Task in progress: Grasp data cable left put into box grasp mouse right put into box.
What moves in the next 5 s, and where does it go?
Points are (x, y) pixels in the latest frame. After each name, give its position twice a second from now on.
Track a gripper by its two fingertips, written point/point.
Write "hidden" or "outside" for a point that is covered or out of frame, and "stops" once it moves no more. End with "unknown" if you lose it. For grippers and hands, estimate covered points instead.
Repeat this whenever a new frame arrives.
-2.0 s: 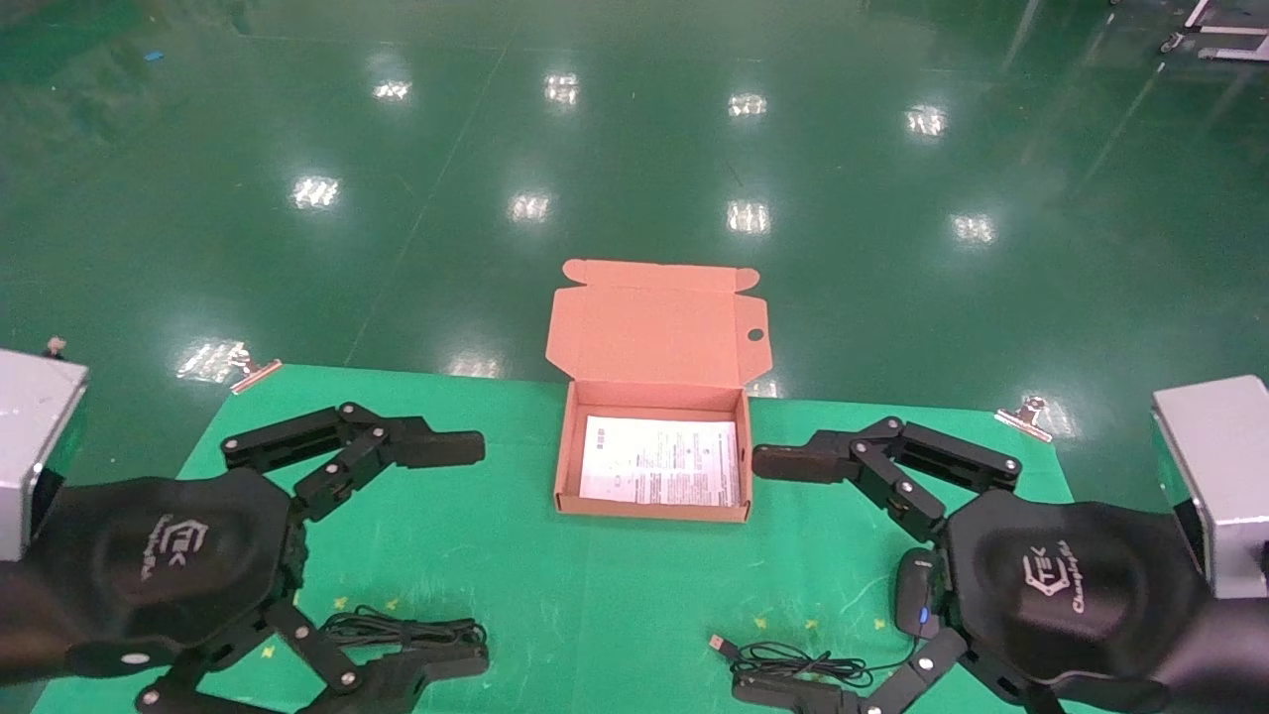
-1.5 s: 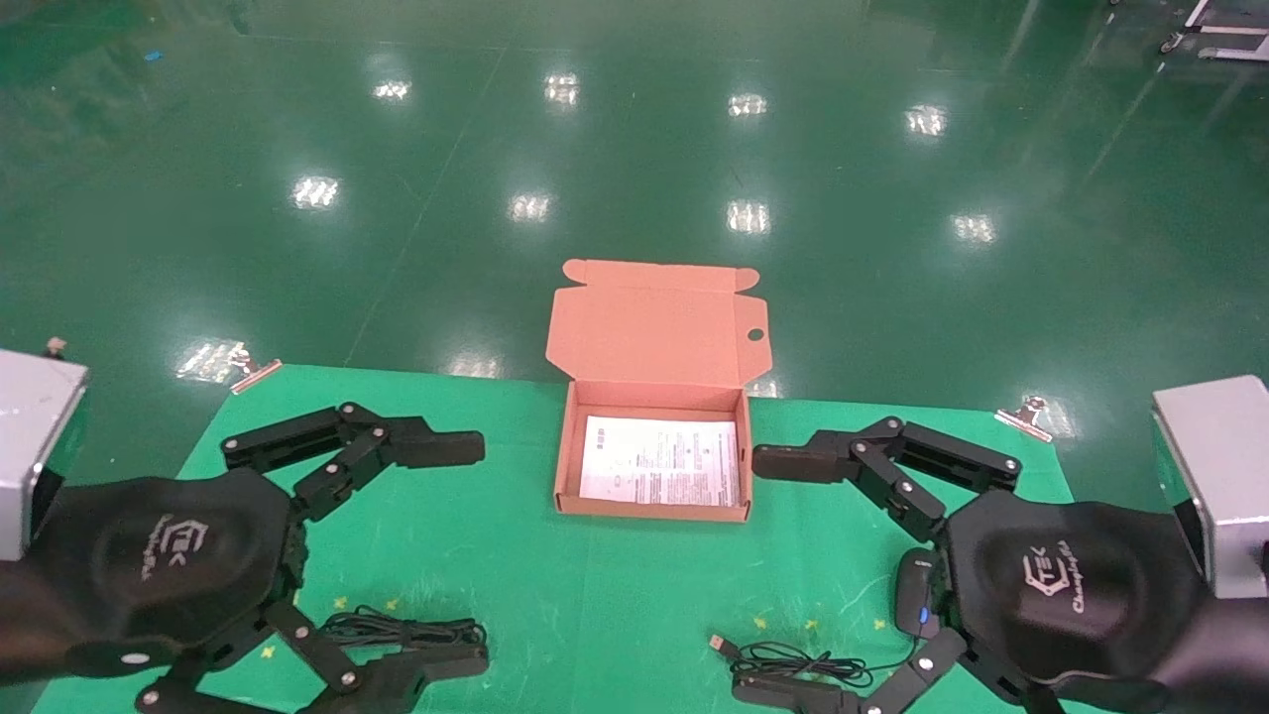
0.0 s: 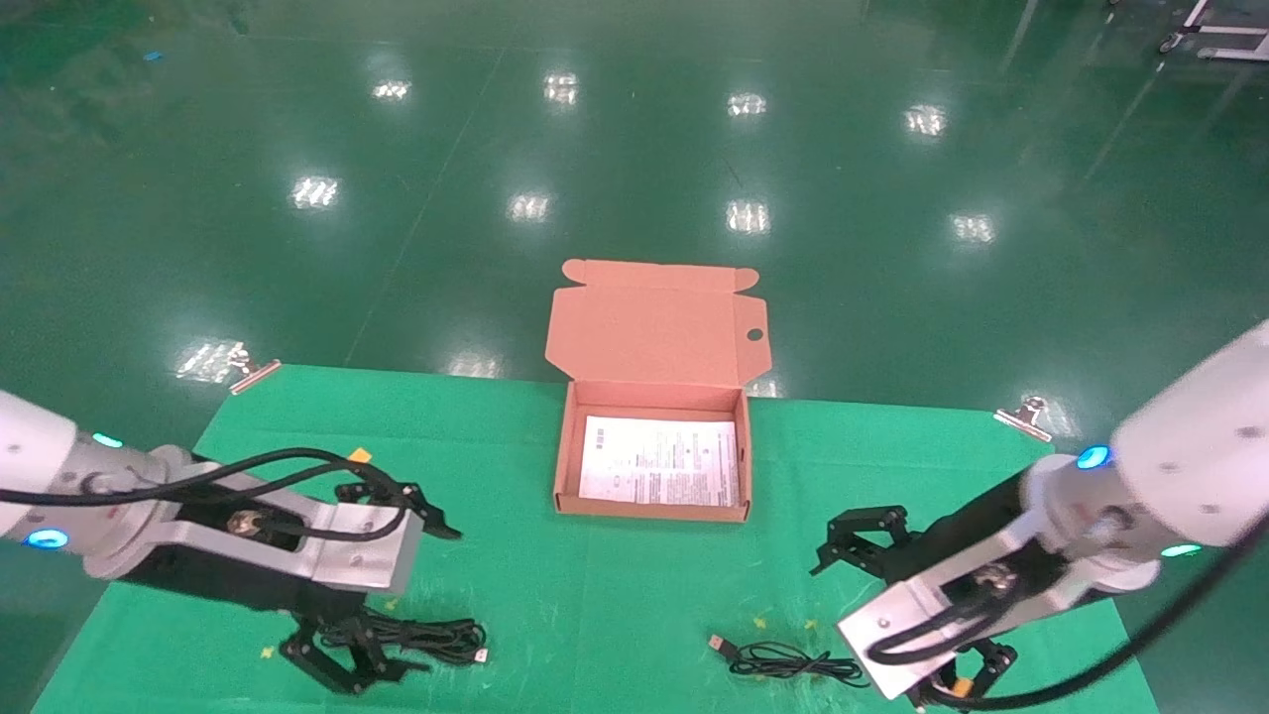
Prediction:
black coiled data cable: (403, 637) (403, 637) (403, 637) (403, 637) (403, 637) (403, 637) (407, 631) (407, 628) (407, 498) (416, 326) (436, 219)
black wired mouse: hidden hidden (918, 591) (918, 591) (918, 591) (918, 591) (918, 591) (918, 591) (885, 493) (811, 356) (708, 259)
robot's left gripper: (430, 676)/(458, 570) (385, 679)/(414, 590) (389, 693)/(403, 609) (391, 682)/(400, 604) (384, 677)/(393, 600) (388, 672)/(396, 606) (395, 658)/(399, 622) (397, 645)/(398, 632) (387, 532)/(388, 521) (422, 318)/(422, 307) (433, 203)/(431, 191)
robot's right gripper: (870, 707)/(808, 608) (893, 704)/(837, 615) outside/(813, 637) outside/(805, 639) (833, 712)/(811, 629) (831, 709)/(811, 635) (825, 697)/(812, 651) (819, 678)/(816, 664) (854, 516)/(853, 509) (763, 219)/(765, 210) (649, 83)/(651, 73)

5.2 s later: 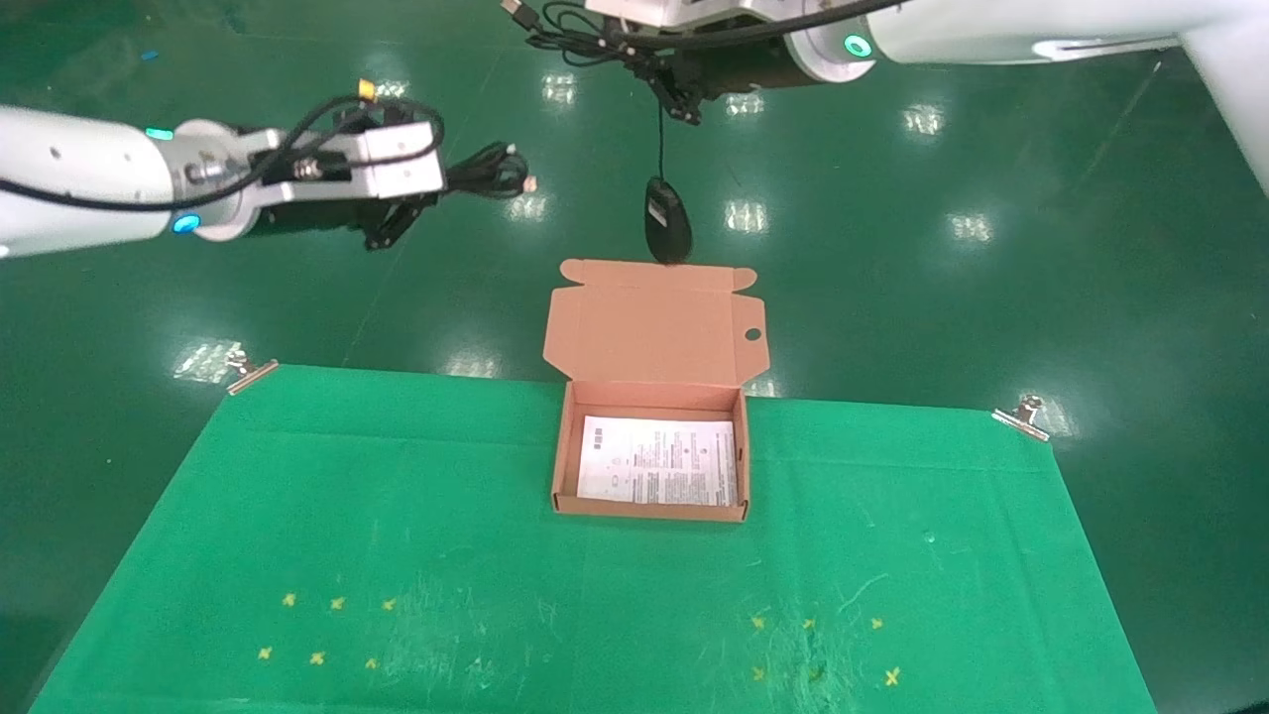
black coiled data cable: (444, 177) (383, 246) (346, 275) (353, 281) (385, 291) (416, 300) (475, 329) (554, 372) (633, 415) (663, 433) (662, 434)
black wired mouse: (666, 220) (648, 288) (653, 401) (635, 437) (632, 455) (628, 473) (627, 480) stops
robot's left gripper: (423, 208)/(421, 196) (368, 267)/(367, 256) (322, 293)/(321, 282) (318, 295)/(317, 284) (318, 295)/(317, 285) (362, 310)/(361, 300) (508, 349)/(508, 340) (614, 402)/(614, 393) (641, 437)/(642, 427) (631, 426)/(634, 409) (589, 324)/(591, 279)
robot's right gripper: (641, 77)/(643, 67) (637, 171)/(638, 162) (623, 297)/(624, 290) (598, 354)/(600, 348) (644, 398)/(646, 392) (663, 405)/(668, 393) (784, 371)/(797, 336) (894, 373)/(923, 307) (912, 376)/(942, 297) (913, 365)/(944, 285) (946, 276)/(981, 185)

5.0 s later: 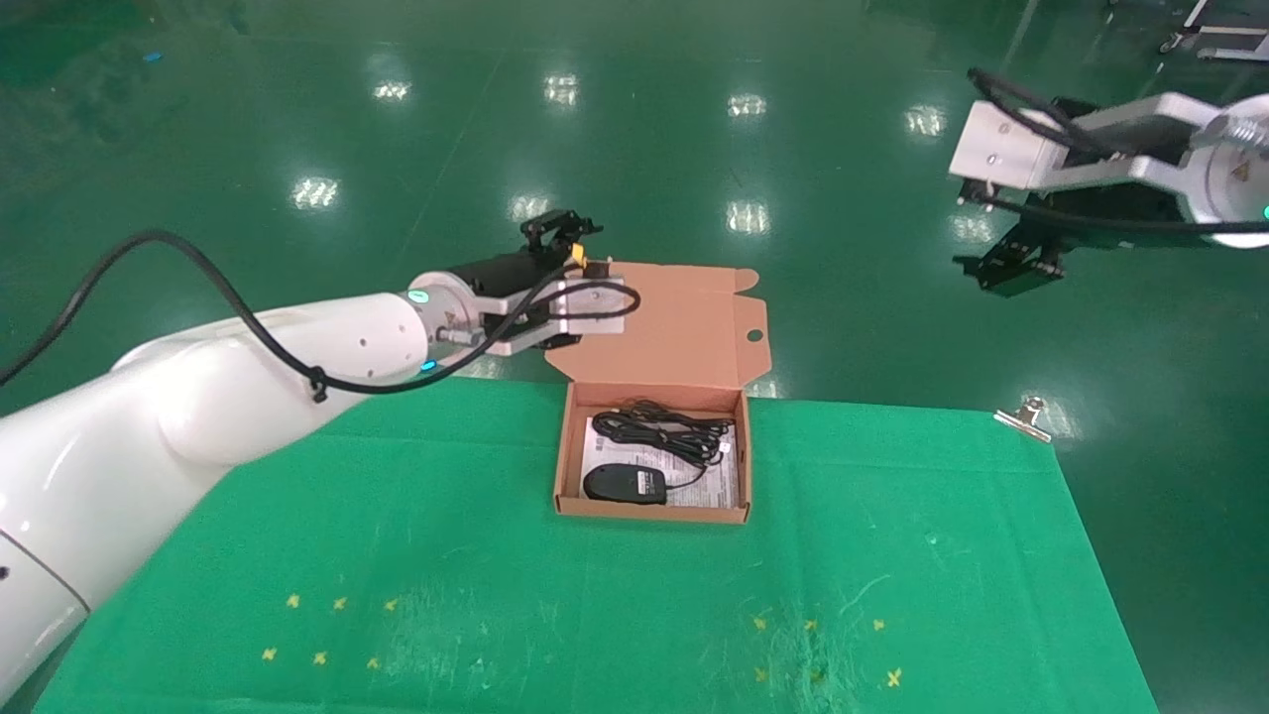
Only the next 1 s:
robot's left gripper: (589, 324)/(591, 279) (581, 382)/(568, 313) (586, 439)/(558, 363)
robot's right gripper: (946, 276)/(981, 185) (886, 375)/(915, 291) (802, 490)/(827, 406)

